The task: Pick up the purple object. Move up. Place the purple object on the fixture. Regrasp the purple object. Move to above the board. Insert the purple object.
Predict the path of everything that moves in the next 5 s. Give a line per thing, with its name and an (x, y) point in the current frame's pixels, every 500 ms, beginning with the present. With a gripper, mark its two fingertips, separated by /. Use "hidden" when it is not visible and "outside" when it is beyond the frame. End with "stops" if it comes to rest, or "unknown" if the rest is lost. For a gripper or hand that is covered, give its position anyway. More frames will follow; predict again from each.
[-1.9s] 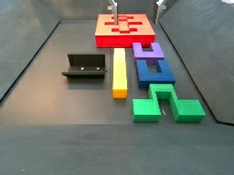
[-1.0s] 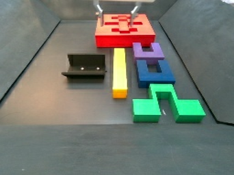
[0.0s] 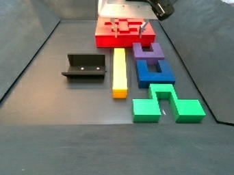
purple U-shaped block: (148, 54) (148, 54) (148, 54) (148, 54) (148, 54) (147, 53) (147, 54) (147, 54) (140, 46) (133, 36) (125, 27)
gripper: (116, 36)/(138, 37) (117, 43)/(138, 44) (119, 44)/(141, 44) (122, 43)/(143, 44) (122, 47)/(143, 47) (129, 48)/(138, 47) (129, 49)/(139, 49) (129, 48)/(138, 48) (129, 44)/(139, 44) (127, 33)/(137, 34) (108, 16)/(120, 18)

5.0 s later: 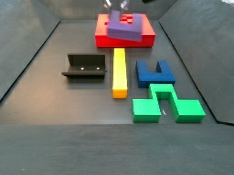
purple U-shaped block: (125, 27) (112, 10) (105, 9) (99, 13) (99, 19) (99, 28) (95, 33) (88, 41) (84, 50) (82, 56) (83, 56)
gripper: (108, 16)/(120, 18) outside/(107, 0) outside outside/(92, 1) (79, 7)/(93, 6) (78, 16)/(91, 15) (75, 22)/(88, 22) (69, 28)/(82, 29) (66, 38)/(78, 39) (65, 42)/(77, 44) (66, 42)/(78, 44)

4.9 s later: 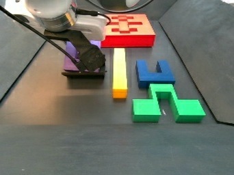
gripper: (65, 42)/(77, 44) (67, 43)/(79, 45) (55, 42)/(82, 46) (53, 43)/(80, 47) (51, 46)/(78, 50) (52, 46)/(78, 48) (57, 44)/(83, 45) (60, 42)/(86, 43) (57, 45)/(84, 46) (59, 49)/(85, 50) (59, 51)/(85, 51)

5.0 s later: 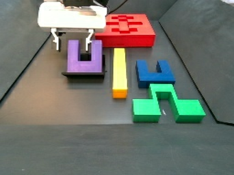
purple U-shaped block: (84, 57) (82, 55) (79, 50) (74, 31) (70, 12) hidden hidden hidden hidden hidden hidden
gripper: (59, 51)/(85, 51) (64, 49)/(76, 49) (63, 47)/(75, 48) (62, 46)/(74, 47) (53, 19)/(67, 20) outside outside outside outside outside outside

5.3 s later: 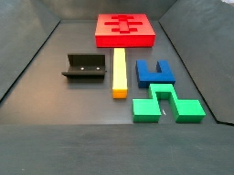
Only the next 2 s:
purple U-shaped block: hidden (121, 1) (122, 5) (123, 8) (124, 10)
gripper: outside outside outside outside/(119, 0) (111, 3)/(119, 3)

